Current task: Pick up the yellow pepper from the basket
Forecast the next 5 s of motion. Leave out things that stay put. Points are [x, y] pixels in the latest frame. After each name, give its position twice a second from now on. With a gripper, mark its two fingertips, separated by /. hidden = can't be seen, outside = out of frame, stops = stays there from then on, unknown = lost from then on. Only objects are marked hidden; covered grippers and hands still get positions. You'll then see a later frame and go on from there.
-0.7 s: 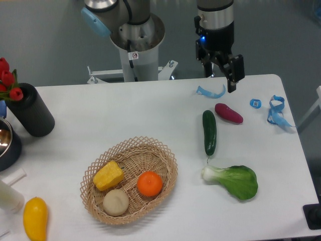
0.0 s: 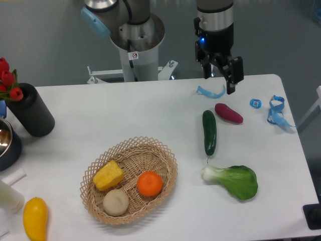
yellow pepper: [108, 176] [108, 176] [108, 176] [108, 176] [108, 176] [108, 176] [108, 176] [108, 176] [108, 176] [113, 176] [120, 177]
gripper: [231, 92]/[209, 78] [224, 98]/[199, 86] [192, 120]/[162, 107] [171, 131]/[142, 118] [145, 160]/[121, 144] [129, 171]/[108, 153] [122, 178]/[104, 160] [121, 180]/[102, 161] [121, 181]/[103, 162] [118, 180]/[107, 170] [115, 177]/[109, 171]

